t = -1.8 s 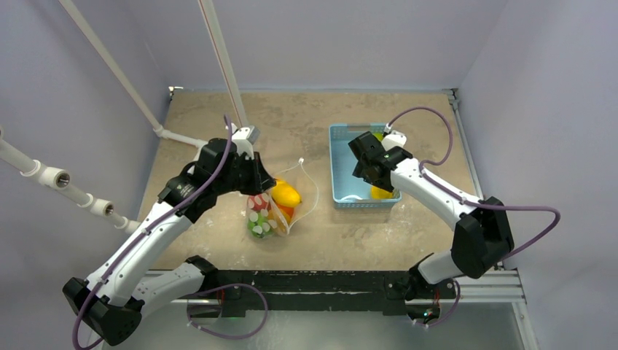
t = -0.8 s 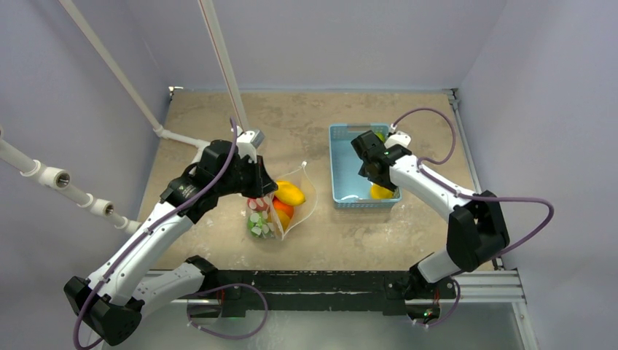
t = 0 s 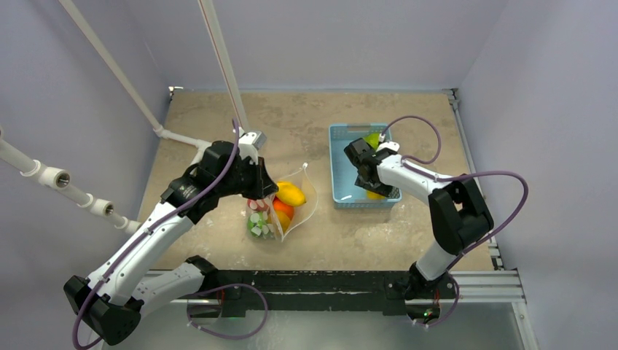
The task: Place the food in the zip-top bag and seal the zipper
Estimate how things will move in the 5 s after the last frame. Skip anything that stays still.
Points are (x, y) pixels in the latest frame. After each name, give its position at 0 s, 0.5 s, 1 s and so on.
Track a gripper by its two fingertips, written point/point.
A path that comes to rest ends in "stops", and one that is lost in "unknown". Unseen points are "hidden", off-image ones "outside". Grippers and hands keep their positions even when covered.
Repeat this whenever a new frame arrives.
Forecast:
yellow lemon: (377, 191) (368, 184) (349, 149) (316, 155) (288, 176) (279, 185) (271, 189) (267, 195) (264, 200) stops
robot's left gripper: (278, 188)/(278, 188) (275, 188)/(275, 188) (271, 184)/(271, 184) (265, 180)/(265, 180) (264, 178)/(264, 178) stops
robot's right gripper: (368, 186)/(384, 193) (361, 176)/(377, 183) (343, 144)/(361, 149) (311, 147)/(327, 143) (284, 183)/(297, 171) (274, 198)/(286, 187) (262, 196)/(278, 183) (266, 181)/(287, 167) (297, 152)/(323, 147) (337, 132)/(364, 135) (355, 133)/(379, 137)

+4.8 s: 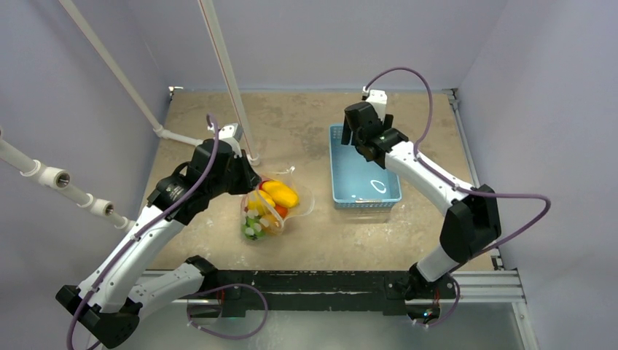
green pear: hidden (373, 144) (373, 144) (371, 144) (369, 144) (369, 139) (360, 132) (332, 139) (306, 161) (291, 179) (283, 192)
robot's right gripper: (351, 134)/(376, 138) (361, 132)/(385, 136) (363, 132)/(386, 137) (364, 136)/(383, 140) (366, 135)/(378, 138) (367, 135)/(380, 138) (362, 121)/(375, 123) (329, 135)/(342, 133) (305, 159)/(315, 151) (290, 181)/(298, 171) (284, 186)/(293, 176)

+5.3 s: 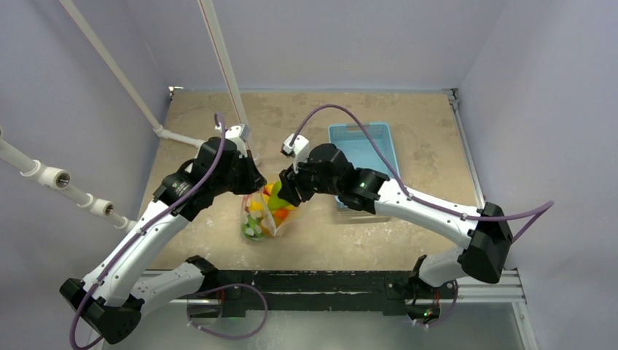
clear zip-top bag: (272, 206) (275, 208) (277, 211) (276, 220) (276, 226) (276, 227) (276, 227) (277, 228) (281, 231) stops
yellow lemon: (260, 203) (261, 205) (265, 207) (269, 212) (272, 215) (273, 216) (273, 217) (273, 219) (279, 224) (277, 226) (273, 229)
green pear: (281, 196) (292, 215) (294, 221) (289, 235) (285, 243) (285, 243) (285, 243) (282, 243) (276, 243) (276, 246) (271, 247)
yellow mango: (282, 196) (285, 197) (288, 199) (292, 211) (296, 218) (295, 219) (295, 219) (296, 218) (303, 227) stops
orange fruit: (278, 213) (276, 213) (275, 215) (279, 223) (280, 227) (280, 228) (281, 229) (285, 233) (303, 247) stops
red apple: (260, 194) (267, 194) (268, 193) (273, 202) (276, 205) (277, 205) (277, 206) (284, 210) (323, 229) stops
robot's left gripper: (266, 181)/(266, 181) (266, 182)/(266, 182) (267, 184)/(267, 184) (269, 190)/(269, 190) (273, 195)/(273, 195) (273, 196)/(273, 196) (274, 198)/(274, 198) (268, 199)/(270, 201) (264, 184)/(275, 200) (277, 184)/(282, 207) (288, 187)/(289, 212)
robot's right gripper: (278, 195)/(288, 183) (275, 190)/(293, 170) (287, 179)/(305, 155) (304, 194)/(310, 163) (309, 213)/(309, 194) (303, 226)/(301, 210) (301, 218)/(301, 217) (297, 205)/(297, 205) (294, 207)/(294, 207) (293, 208)/(293, 208) (289, 206)/(289, 206)

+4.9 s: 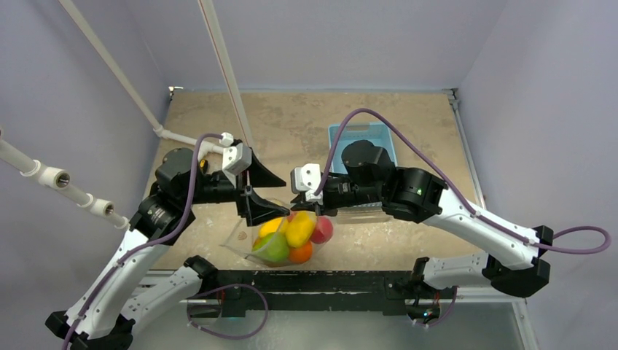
yellow lemon: (273, 230) (271, 219) (268, 222) (264, 226) (259, 229) (258, 231) (258, 232) (258, 232) (258, 232) (261, 229) (269, 222)
green pear: (271, 248) (270, 242) (267, 242) (265, 242) (262, 243) (259, 247) (259, 248) (258, 248) (258, 248) (258, 246) (257, 240)
yellow mango: (300, 229) (299, 224) (296, 223) (292, 223) (289, 224) (288, 228) (288, 230) (288, 231) (289, 229) stops
red apple: (321, 229) (321, 225) (318, 222) (314, 220) (311, 221) (312, 225) (313, 228) (314, 228) (314, 227) (315, 229) (319, 233)
robot's left gripper: (287, 186)/(289, 211) (291, 193)/(291, 217) (286, 205)/(287, 219) (281, 213)/(281, 213) (279, 214)/(279, 214) (277, 217)/(277, 217) (277, 220)/(277, 220) (276, 220)/(276, 220) (276, 220)/(276, 220) (276, 219)/(276, 219) (271, 199)/(271, 217)
robot's right gripper: (290, 206)/(290, 206) (287, 202)/(287, 202) (285, 198)/(285, 198) (282, 195)/(282, 195) (284, 201)/(285, 183) (282, 212)/(283, 191) (277, 209)/(277, 197) (275, 212)/(274, 200) (273, 205)/(273, 205) stops

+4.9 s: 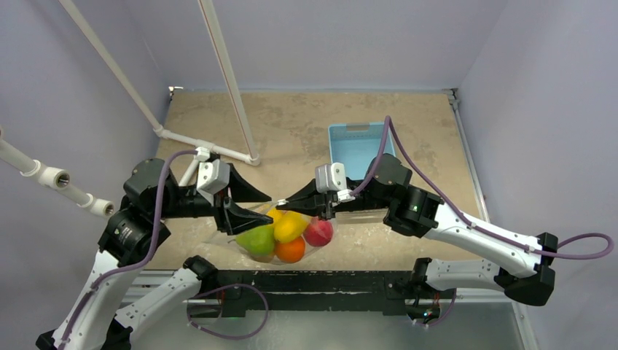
robot's left gripper: (273, 202)/(273, 218) (274, 195)/(274, 209) (280, 196)/(280, 205) (282, 199)/(282, 203) (282, 201)/(282, 201) (281, 199)/(281, 199) (280, 205)/(280, 205) stops
robot's right gripper: (276, 208)/(276, 208) (276, 209)/(276, 209) (274, 207)/(274, 207) (274, 206)/(274, 206) (275, 206)/(275, 206) (279, 200)/(279, 200) (285, 190)/(285, 190) (285, 216)/(285, 199) (278, 230)/(277, 209) (270, 228)/(269, 210) (267, 218)/(267, 218)

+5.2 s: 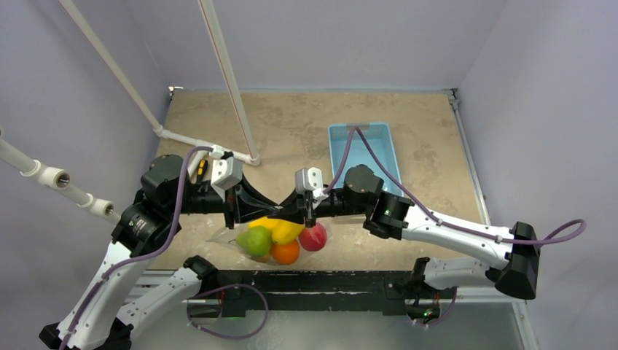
yellow lemon: (265, 225) (257, 231) (254, 236) (266, 235) (258, 237) (258, 236) (258, 233) stops
green pear: (255, 242) (254, 249) (254, 255) (255, 254) (253, 256) (253, 255) (255, 252) (258, 249) stops
red apple: (313, 237) (302, 228) (298, 227) (311, 248) (304, 237) stops
robot's left gripper: (278, 209)/(278, 209) (274, 205)/(274, 205) (270, 212)/(270, 213) (274, 217)/(274, 218) (276, 218)/(276, 218) (276, 219)/(276, 219) (273, 214)/(273, 214) (267, 216)/(267, 216) (270, 215)/(270, 216) stops
robot's right gripper: (267, 216)/(267, 216) (278, 203)/(278, 203) (278, 203)/(279, 191) (281, 222)/(280, 207) (276, 223)/(275, 215) (276, 220)/(276, 220) (277, 210)/(277, 210) (284, 190)/(284, 190) (285, 208)/(289, 188) (278, 222)/(277, 205) (276, 219)/(275, 212)

